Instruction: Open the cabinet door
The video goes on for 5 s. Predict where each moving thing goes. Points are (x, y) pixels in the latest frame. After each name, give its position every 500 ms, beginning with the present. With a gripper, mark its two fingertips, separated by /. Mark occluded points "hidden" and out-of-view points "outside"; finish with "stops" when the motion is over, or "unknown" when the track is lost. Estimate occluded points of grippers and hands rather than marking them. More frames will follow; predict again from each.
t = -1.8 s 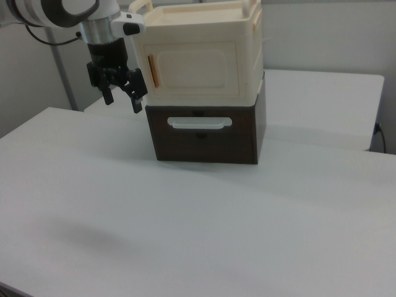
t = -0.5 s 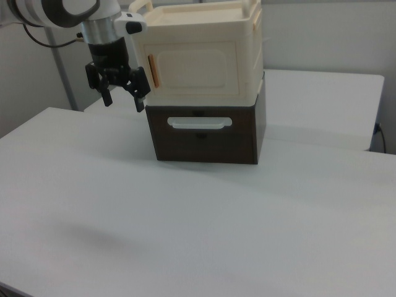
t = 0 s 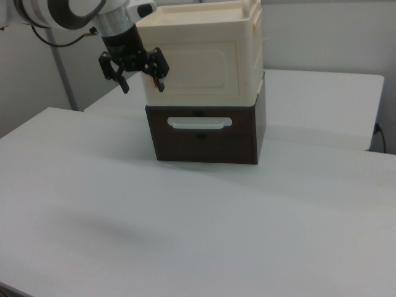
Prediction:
gripper: (161, 90)/(129, 92) (170, 74)/(152, 75) (168, 67)/(153, 65) (163, 63)/(148, 62) (160, 61)/(146, 60) (157, 60)/(144, 59) (153, 61)/(149, 60) (153, 60)/(149, 60) (153, 61)/(149, 61) (152, 63)/(148, 63) (151, 65)/(147, 65)

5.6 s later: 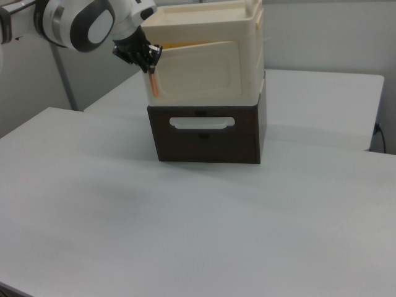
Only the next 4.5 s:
cream cabinet door with orange handle: (194, 72) (199, 77) (204, 82) (207, 86) (208, 86) (211, 87) (218, 88) (222, 89) stops
gripper: (154, 71)/(148, 71) (186, 86)/(157, 82) (206, 89)/(173, 84) (206, 82)/(172, 76) (204, 87)/(173, 79) (211, 85)/(180, 77) (222, 87)/(190, 79) (197, 80)/(164, 71) (148, 95)/(118, 86) (145, 108)/(117, 104)

